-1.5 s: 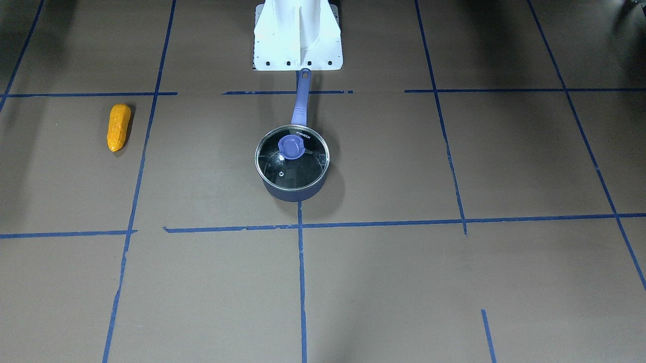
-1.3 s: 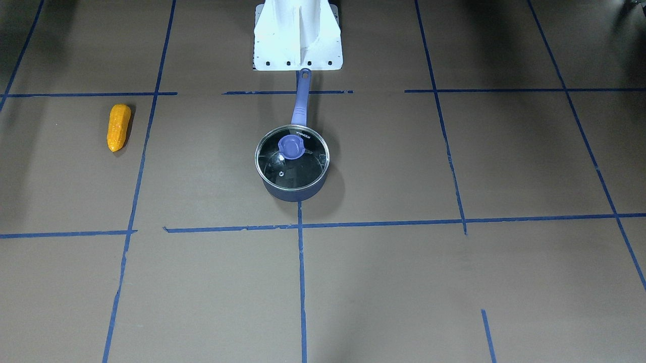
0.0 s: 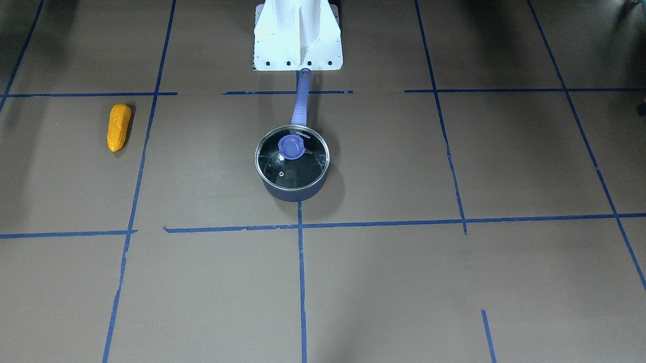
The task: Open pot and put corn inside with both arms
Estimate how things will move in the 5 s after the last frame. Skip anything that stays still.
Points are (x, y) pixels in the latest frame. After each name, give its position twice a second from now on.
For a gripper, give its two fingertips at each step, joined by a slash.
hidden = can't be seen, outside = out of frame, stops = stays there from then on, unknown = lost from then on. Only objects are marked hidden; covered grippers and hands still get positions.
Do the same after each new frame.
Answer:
robot's left gripper: outside/(610, 108) (493, 100)/(455, 95) (384, 110)/(345, 107) (338, 130)/(295, 132) (315, 135)/(274, 138) (307, 139)/(268, 140) (308, 144)/(270, 145) (312, 145)/(275, 147) (311, 145)/(274, 147) (306, 146)/(277, 148) (303, 145)/(278, 145)

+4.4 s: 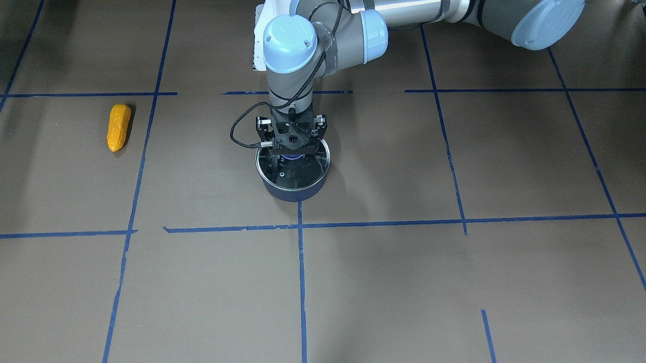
glass lid with blue knob: (292, 156) (291, 156) (297, 154) (308, 152) (318, 151) (345, 145) (370, 140) (371, 147) (374, 152) (378, 156) (381, 159)
robot's left gripper: (307, 146)/(277, 147) (303, 145)/(279, 146) (302, 140)/(277, 140) (309, 139)/(284, 140) (344, 134)/(319, 135) (376, 126)/(351, 127) (382, 127)/(358, 129) (381, 135)/(358, 136) (388, 139)/(366, 140) (391, 145)/(370, 147) (391, 148)/(369, 150)

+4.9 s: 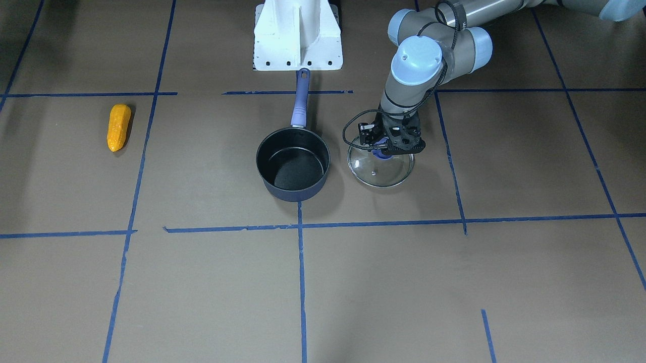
robot's left gripper: (391, 148)/(369, 149) (391, 149)/(370, 150) (394, 148)/(369, 150) (398, 145)/(365, 148) (412, 131)/(377, 136) (439, 127)/(400, 130) (473, 135)/(431, 137) (512, 139)/(467, 140) (526, 140)/(480, 141) (550, 141)/(504, 139) (590, 139)/(543, 136)
robot's right gripper: outside outside outside outside outside outside (61, 156)/(24, 153) (125, 143)/(90, 140) (131, 132)/(97, 128) (133, 125)/(99, 121) (132, 127)/(104, 123)

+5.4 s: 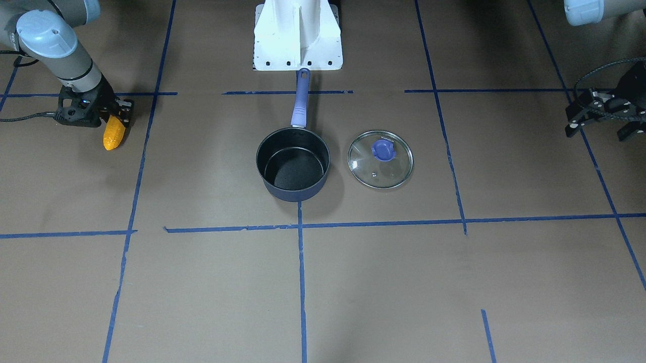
yellow corn cob: (115, 128) (137, 129) (160, 129) (213, 134) (265, 139) (290, 147) (294, 158) (297, 165) stops
robot's left gripper: (617, 137)/(568, 134) outside/(604, 141) outside outside outside outside outside outside outside outside outside
robot's right gripper: (129, 126)/(115, 125) (129, 122)/(114, 121) (175, 125)/(159, 124) (232, 116)/(215, 115) (283, 129)/(266, 127) (309, 143)/(293, 141) (307, 147)/(292, 145) (314, 148)/(278, 144) (298, 155)/(257, 150) (204, 165)/(158, 165) (103, 176)/(52, 179)

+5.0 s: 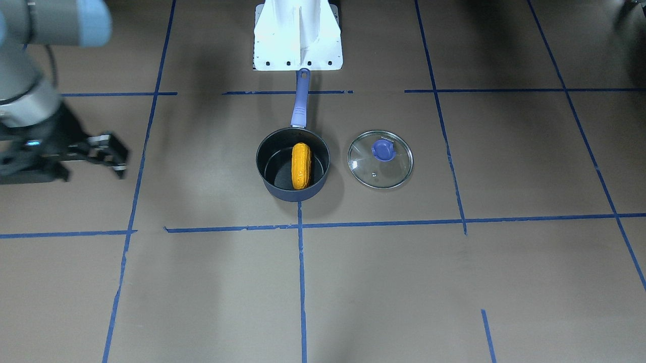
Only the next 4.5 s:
robot's right gripper: (102, 176)/(51, 179) (0, 165)/outside outside outside outside outside stops

